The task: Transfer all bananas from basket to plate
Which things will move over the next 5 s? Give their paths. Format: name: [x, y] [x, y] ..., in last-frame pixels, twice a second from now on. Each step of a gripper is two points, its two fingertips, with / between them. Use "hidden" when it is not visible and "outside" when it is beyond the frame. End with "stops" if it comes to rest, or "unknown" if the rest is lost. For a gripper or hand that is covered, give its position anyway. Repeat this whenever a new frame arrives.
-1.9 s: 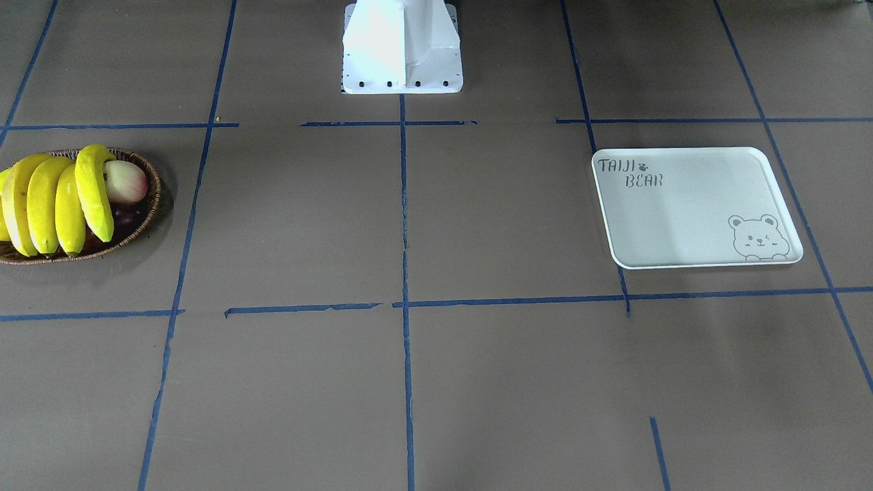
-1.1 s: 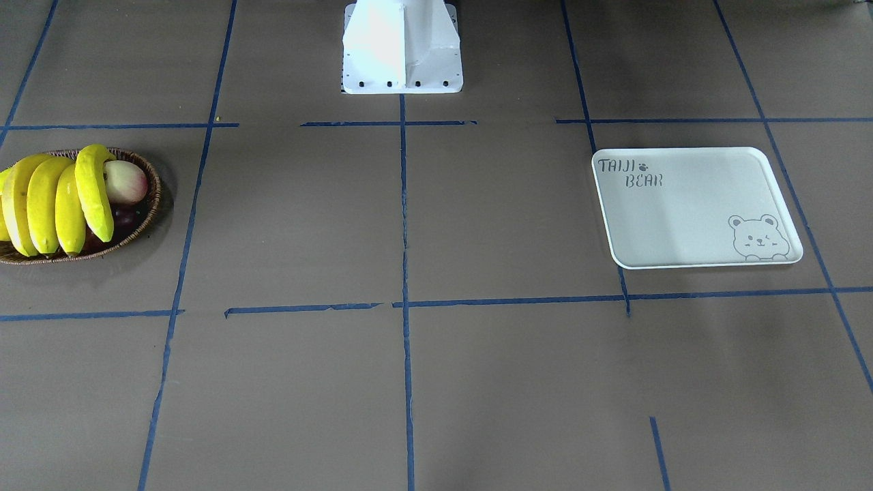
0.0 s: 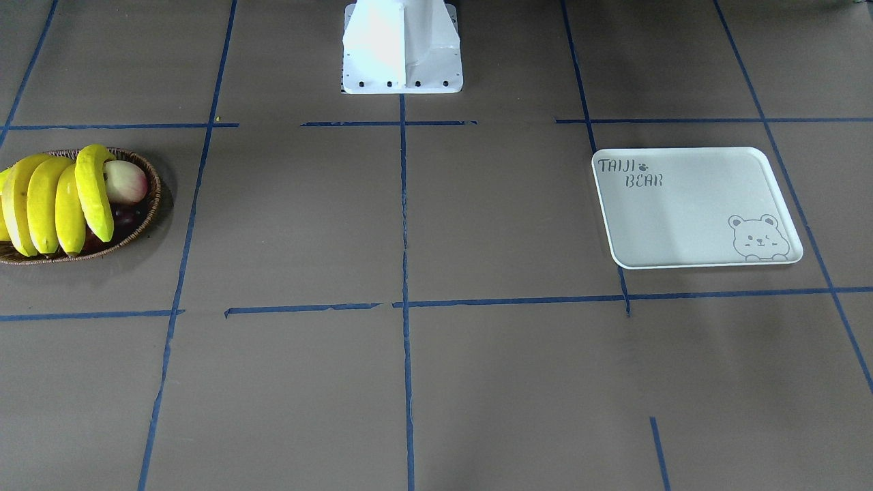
robot's right gripper: outside outside outside outside outside [61, 161]/[5, 172] [94, 153]/[43, 166] [110, 157]/[66, 168] [111, 160]/[69, 170] [104, 164]/[82, 170] [97, 154]/[78, 159]

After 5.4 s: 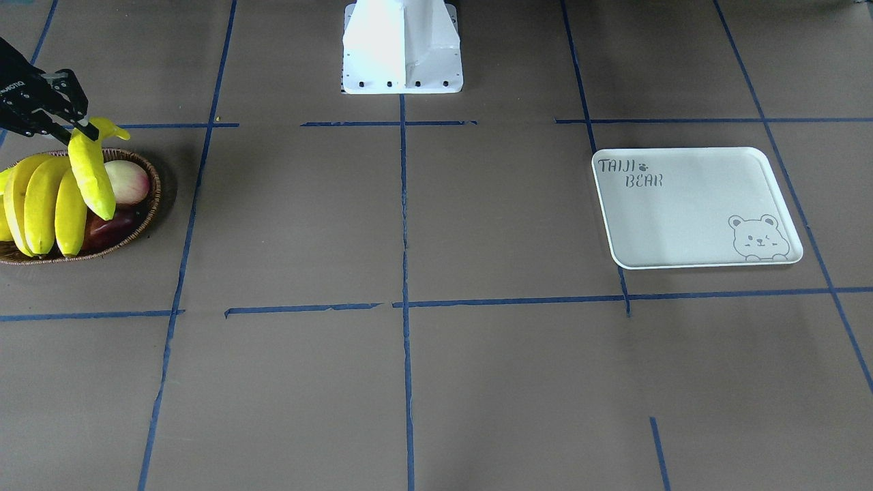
slender yellow banana: [91, 168] [194, 174] [297, 181] [342, 174] [370, 162] [390, 153] [390, 153] [390, 151] [452, 163] [582, 189] [711, 215]
robot's left gripper: outside [838, 239]/[795, 237] [670, 247]/[637, 248] [537, 214]/[508, 214] [444, 176]/[410, 171] [406, 166]/[370, 160] [393, 163]/[361, 156] [382, 163]/[368, 159] [396, 174]/[383, 172] [515, 226]/[503, 228] [702, 233]/[690, 234]
robot's right gripper: [98, 137]/[80, 145] [190, 164]/[172, 171] [308, 157]/[291, 164] [384, 129]/[368, 137] [394, 123]/[378, 131] [395, 121]/[380, 129] [396, 120]/[380, 129] [397, 118]/[377, 129] [405, 100]/[361, 125] [380, 100]/[332, 121] [313, 127]/[263, 142]

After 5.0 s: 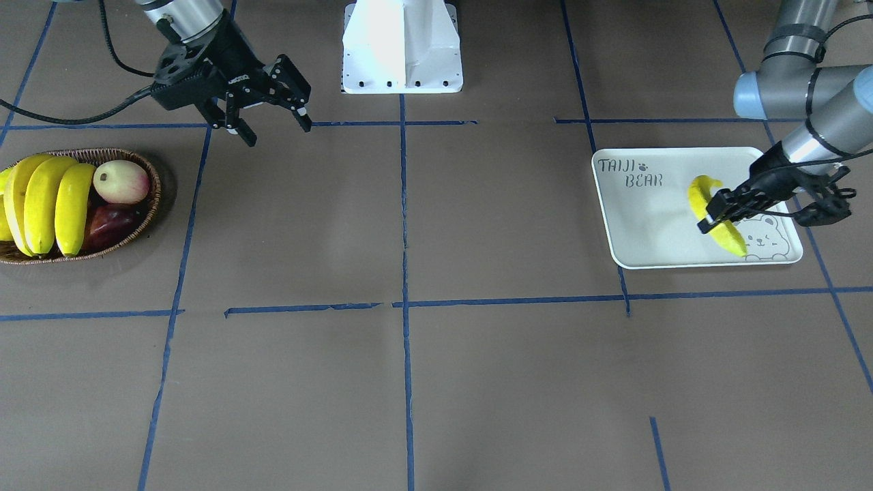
slender yellow banana: [715, 215] [736, 208] [756, 201] [757, 213] stops
robot's left gripper: [706, 232]/[694, 233] [761, 208]/[749, 210] [764, 211]/[748, 213] [769, 206]/[734, 211] [743, 179]/[706, 183] [721, 172]/[679, 176] [686, 174]/[644, 179] [680, 176]/[638, 182] [677, 176]/[635, 181] stops
robot's right gripper: [311, 128]/[261, 142] [277, 139]/[226, 152] [272, 141]/[220, 154] [255, 147]/[203, 159] [183, 142]/[129, 155] [75, 133]/[17, 146] [15, 136]/outside [36, 157]/outside [57, 166]/[16, 174] [62, 168]/[29, 175] [63, 170]/[32, 177]

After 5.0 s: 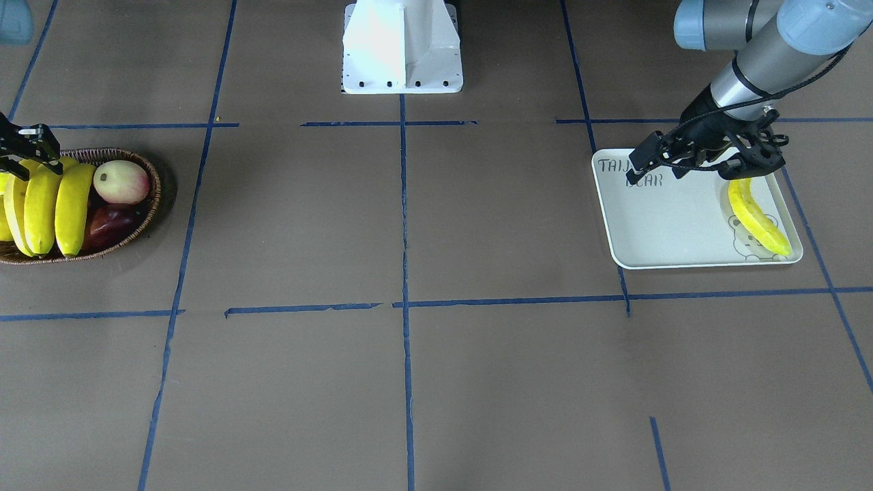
yellow banana: [42, 203] [45, 203] [47, 203] [49, 203] [102, 196] [158, 189] [214, 181] [273, 162] [333, 140] [372, 127] [374, 127]
robot's left gripper: [673, 176]/[631, 181] [673, 177]/[631, 182] [672, 177]/[629, 182] [671, 178]/[629, 183] [671, 177]/[629, 182] [644, 177]/[602, 182] [543, 181]/[506, 182] [452, 163]/[416, 156] [411, 159]/[371, 150] [384, 152]/[343, 142] [366, 152]/[351, 148]
robot's right gripper: [63, 170]/[32, 177] [61, 172]/[33, 178] [64, 175]/[36, 180] [65, 180]/[44, 184] [42, 161]/[21, 166] [48, 143]/[28, 151] [212, 154]/[193, 160] [343, 120]/[327, 129] [377, 99]/[361, 110] stops

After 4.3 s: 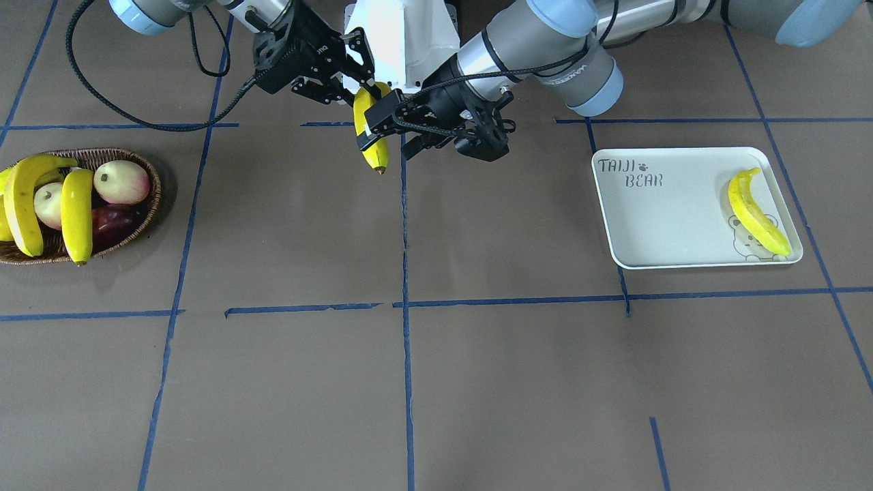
yellow banana: [371, 127] [373, 127] [398, 142] [437, 166] [536, 174] [640, 181] [707, 193] [719, 206] stops
robot's left gripper: [390, 154]/[349, 145] [370, 152]/[348, 147] [368, 155]/[354, 152] [432, 195]/[419, 194] [591, 218]/[579, 220] [690, 211]/[677, 215] [723, 219]/[710, 223] [742, 214]/[704, 222] [714, 191]/[670, 200] [642, 177]/[596, 187] [614, 173]/[569, 184]
robot's right gripper: [382, 95]/[366, 106] [383, 95]/[367, 106] [388, 84]/[351, 110] [371, 58]/[326, 86] [288, 79]/[236, 94] [232, 106]/[177, 117] [224, 109]/[169, 119] [198, 115]/[141, 125] [89, 126]/[27, 136] [23, 134]/outside [21, 164]/outside

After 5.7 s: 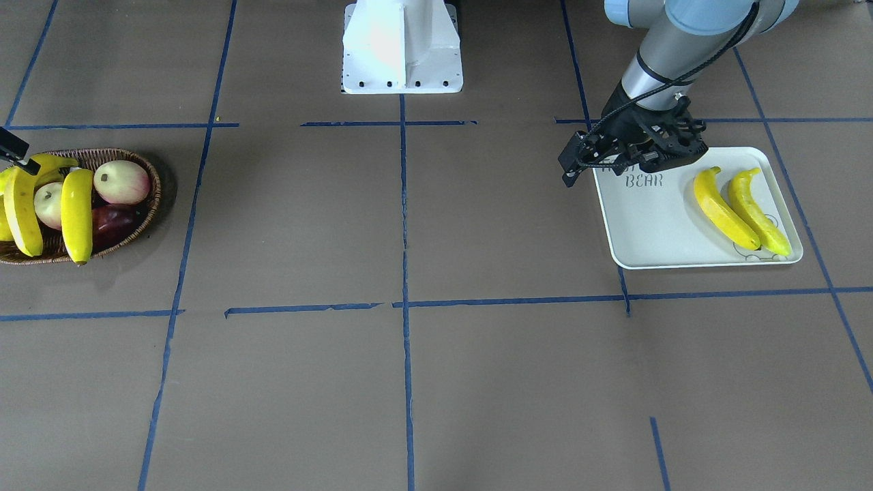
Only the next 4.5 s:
thick curved yellow banana: [23, 202] [26, 202] [28, 199] [6, 150] [11, 182] [122, 190] [255, 193] [339, 180] [380, 162] [381, 160]
robot's left gripper: [613, 174]/[568, 184] [613, 174]/[568, 184] [612, 174]/[567, 184] [609, 173]/[563, 183] [601, 172]/[556, 180] [555, 162]/[511, 170] [515, 176]/[476, 177] [455, 166]/[420, 160] [409, 171]/[371, 164] [397, 174]/[359, 168]
robot's right gripper: [40, 172]/outside [48, 173]/[14, 177] [37, 171]/[19, 174] [2, 148]/outside [12, 146]/outside [117, 191]/[96, 199] [259, 178]/[239, 187] [363, 139]/[343, 149] [383, 127]/[364, 137] [384, 124]/[365, 134]

